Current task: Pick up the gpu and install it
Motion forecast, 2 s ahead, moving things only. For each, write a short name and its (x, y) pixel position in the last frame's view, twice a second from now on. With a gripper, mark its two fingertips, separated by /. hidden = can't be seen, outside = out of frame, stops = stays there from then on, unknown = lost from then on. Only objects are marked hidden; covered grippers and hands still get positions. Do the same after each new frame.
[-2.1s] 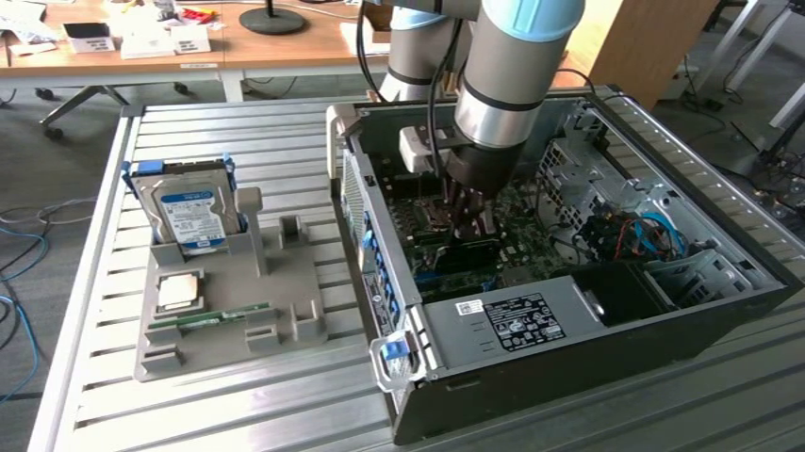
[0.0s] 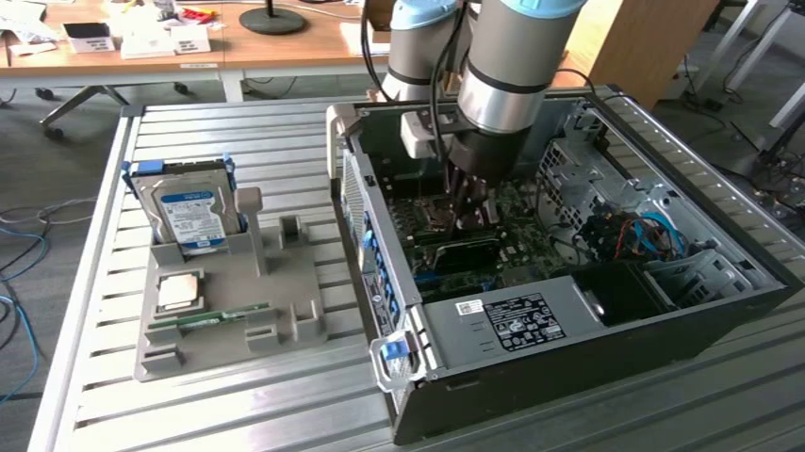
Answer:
gripper: (455, 234)/(456, 235) (458, 227)/(458, 228) (460, 220)/(460, 220) (462, 213)/(462, 213) (464, 205)/(464, 205)

